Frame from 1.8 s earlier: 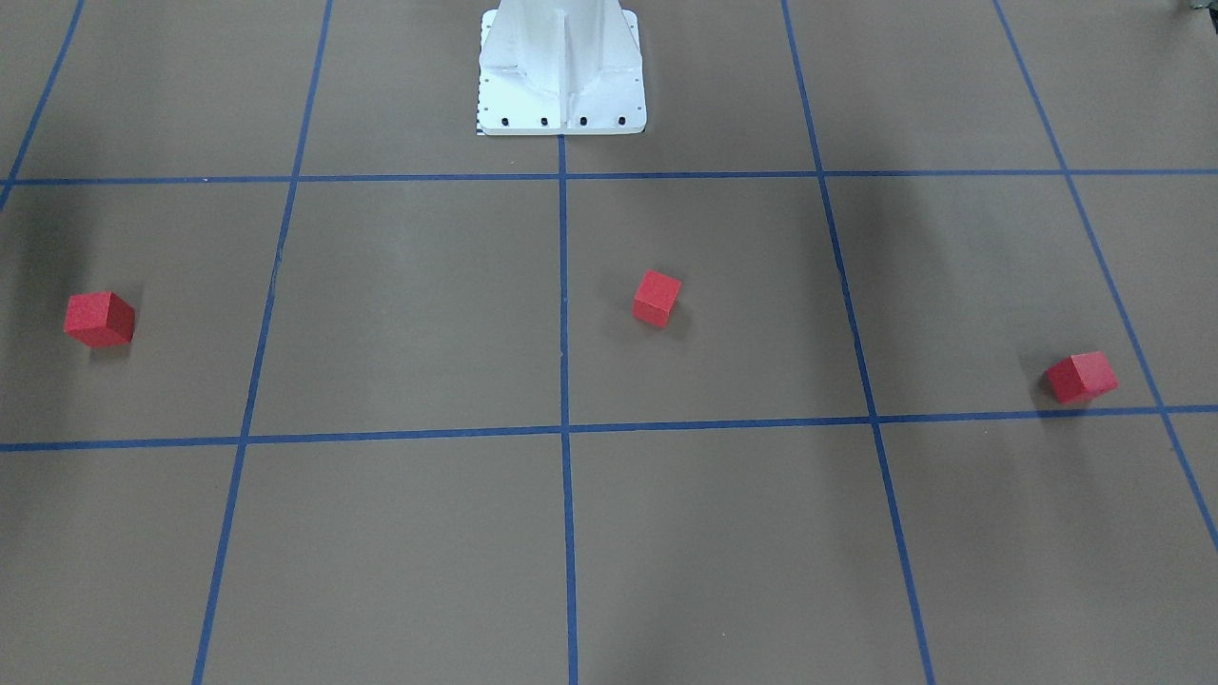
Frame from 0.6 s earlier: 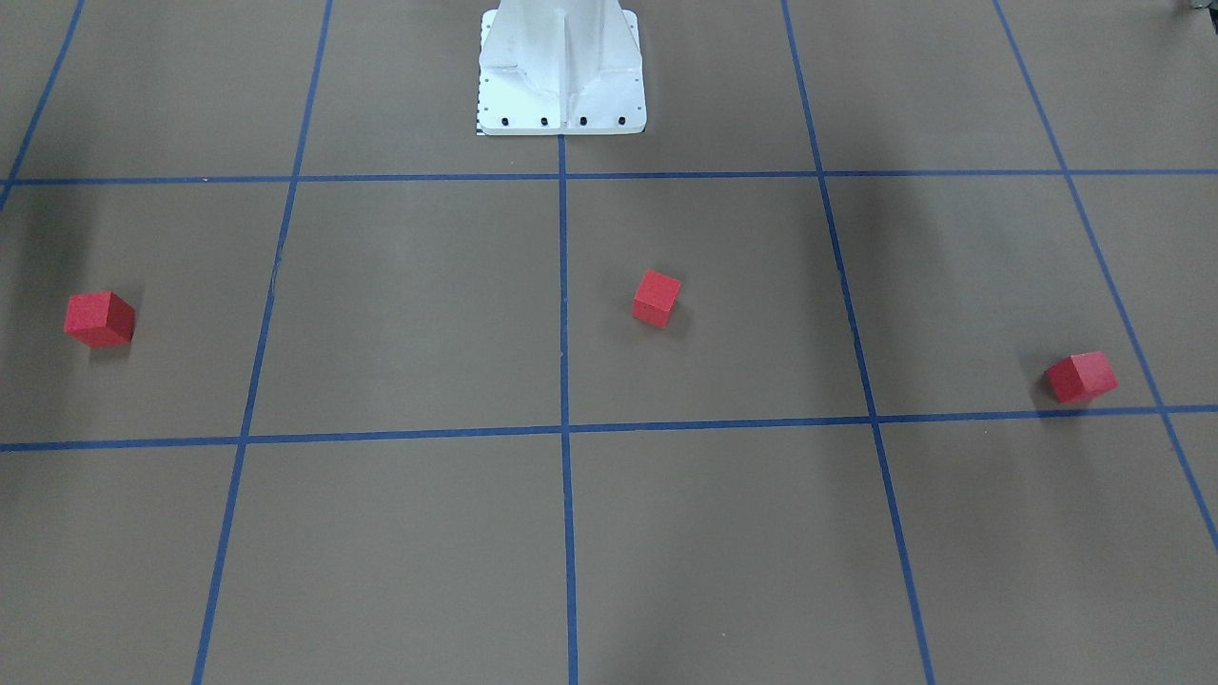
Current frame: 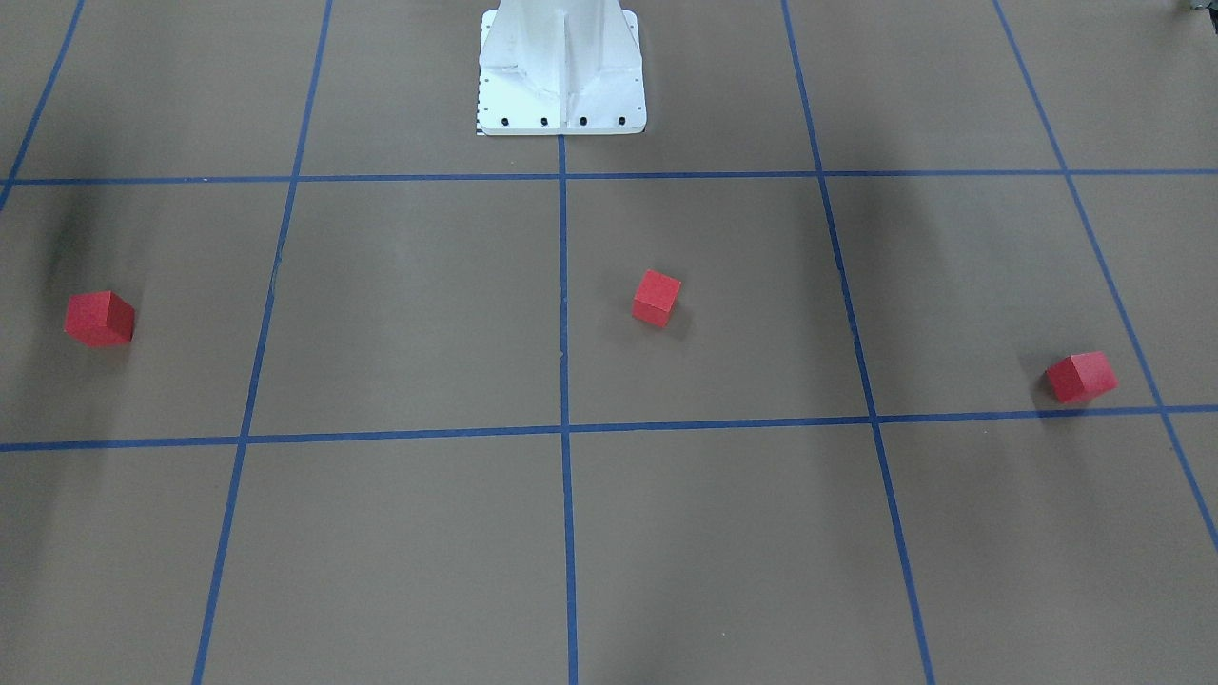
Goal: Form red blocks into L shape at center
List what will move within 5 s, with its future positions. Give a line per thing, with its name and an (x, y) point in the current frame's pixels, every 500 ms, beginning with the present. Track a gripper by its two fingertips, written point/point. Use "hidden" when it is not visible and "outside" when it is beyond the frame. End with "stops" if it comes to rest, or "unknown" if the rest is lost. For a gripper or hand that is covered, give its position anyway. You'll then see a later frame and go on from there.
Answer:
red block: (99, 320) (99, 320) (99, 320) (108, 319) (126, 319) (144, 318) (276, 309) (409, 301) (542, 292) (563, 310) (565, 318)
robot's right gripper: outside (72, 307)/outside (119, 305)/(49, 316) (122, 308)/(51, 318) (120, 314)/(76, 320) (168, 308)/(128, 316) (389, 297)/(352, 301) (542, 274)/(502, 276) (572, 285)/(533, 286) (584, 306)/(546, 307) (584, 314)/(546, 314)

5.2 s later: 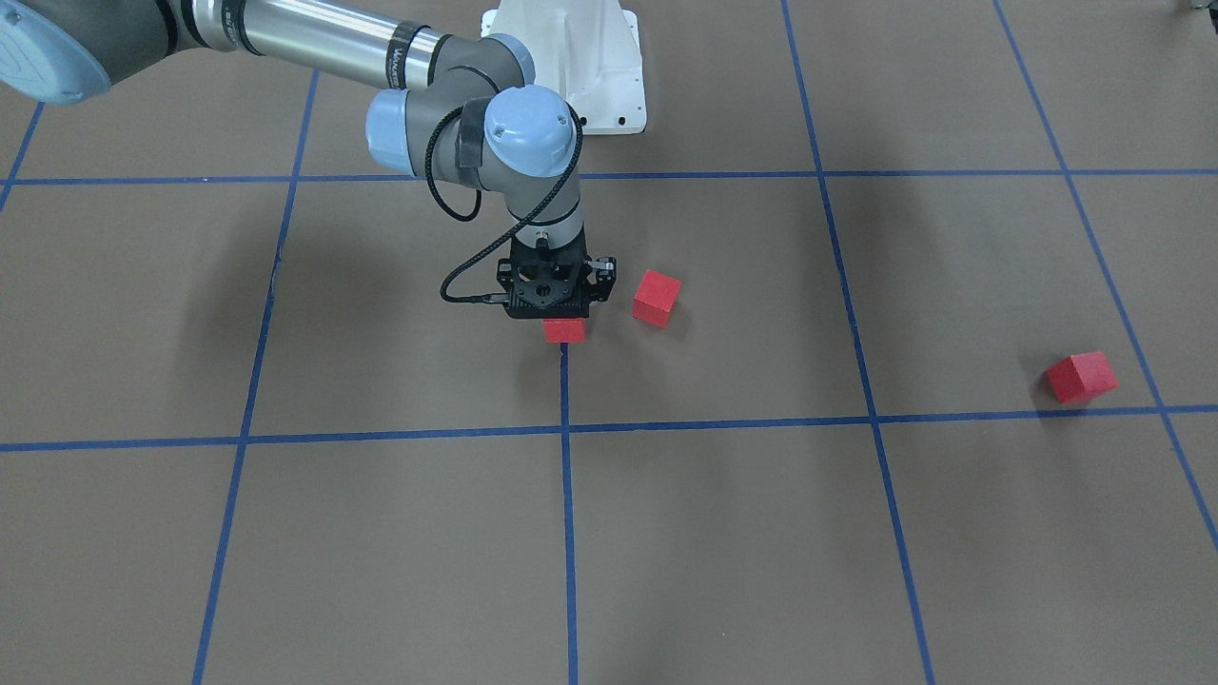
robot's left gripper: outside outside outside outside outside outside/(1160, 241) (1057, 259)/(996, 242) (911, 244)/(850, 221) (761, 258)/(702, 232) (716, 280)/(660, 247) (698, 287)/(644, 254)
robot's right gripper: (584, 316)/(546, 316) (583, 319)/(545, 320) (584, 320)/(546, 320) (591, 316)/(547, 317) (604, 307)/(538, 311) (540, 294)/(470, 299) (382, 317)/(310, 318) (285, 306)/(214, 308) (211, 306)/(136, 312) stops

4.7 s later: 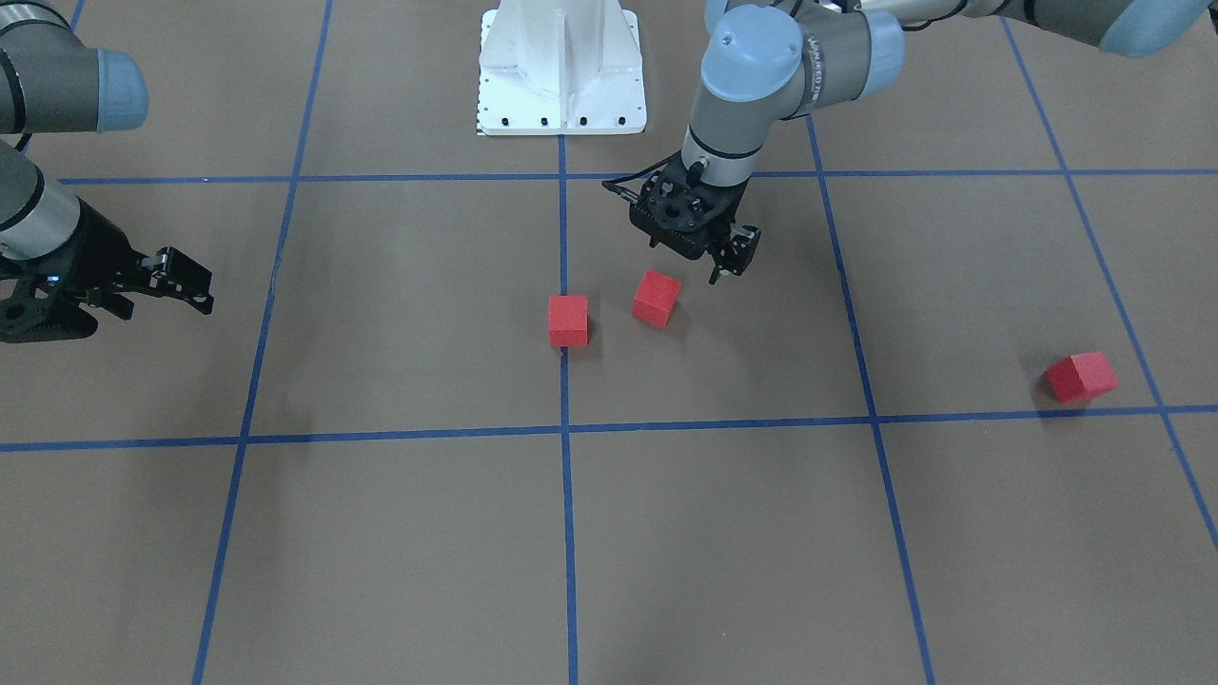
red block: (657, 299) (657, 299) (657, 298) (658, 297) (658, 296) (648, 302) (620, 322) (588, 346) (564, 366) stops
robot's left gripper: (710, 282)/(656, 249) (690, 289)/(637, 257) (683, 299)/(624, 276) (684, 304)/(625, 284) (674, 305)/(637, 293) (689, 289)/(650, 281) (643, 320)/(602, 319) (595, 360)/(553, 360) (578, 369)/(537, 371) stops

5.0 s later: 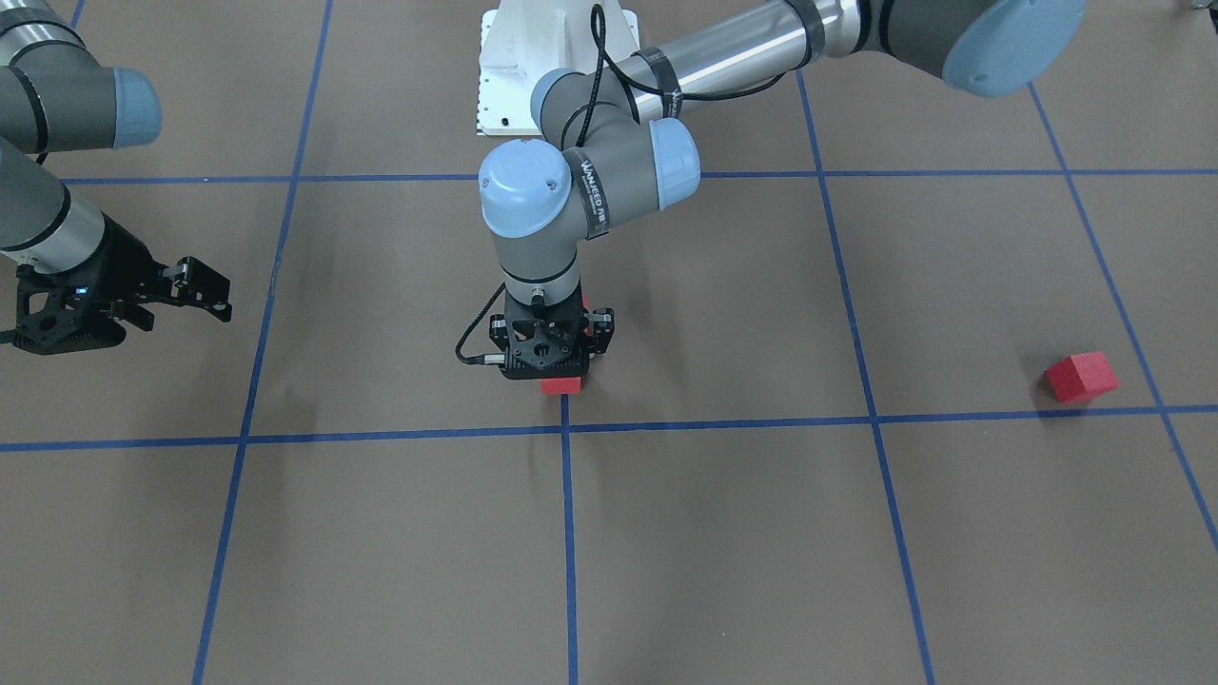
red block: (560, 369) (563, 367) (567, 365) (570, 362) (571, 360) (572, 358) (572, 356) stops

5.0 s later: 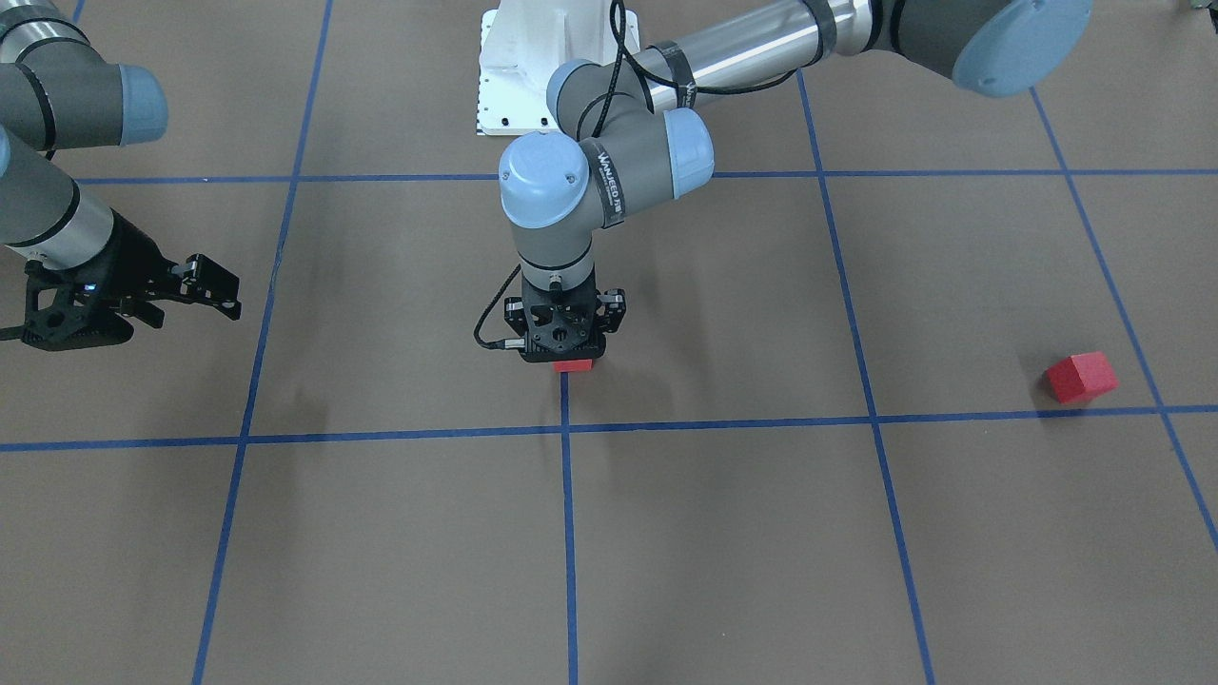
robot's left gripper: (590, 347)/(551, 349) (589, 346)/(550, 349) (589, 346)/(547, 348) (599, 339)/(531, 343) (640, 315)/(569, 315) (822, 296)/(752, 288) (1065, 322)/(996, 309) (1165, 353)/(1101, 348) (1144, 371)/(1084, 372) (1123, 377)/(1063, 380) (1098, 387)/(1062, 389)

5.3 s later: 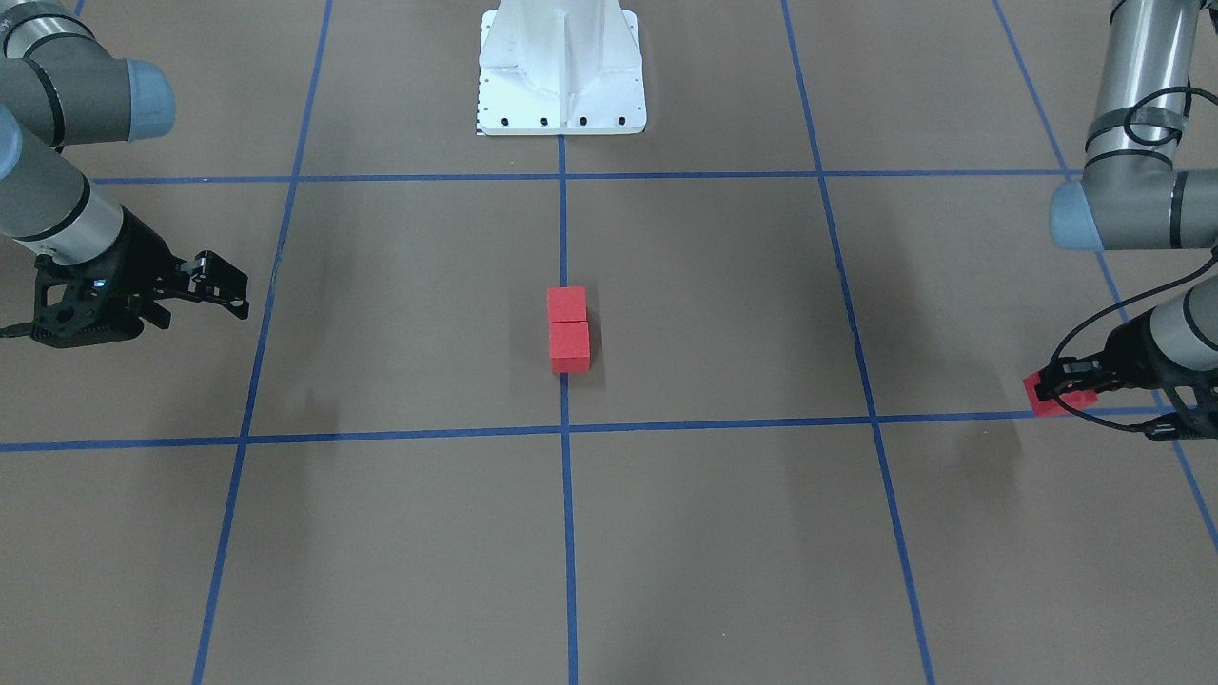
red block: (1058, 390) (913, 367) (767, 344) (650, 328) (639, 338) (628, 349) (622, 352) (619, 351) stops
robot's left gripper: (1079, 393)/(1042, 395) (950, 341)/(916, 355) (745, 301)/(723, 328) (654, 319)/(642, 352) (645, 327)/(642, 363) (630, 336)/(628, 371) (622, 342)/(622, 377) (619, 340)/(622, 375) (616, 338)/(620, 373) stops

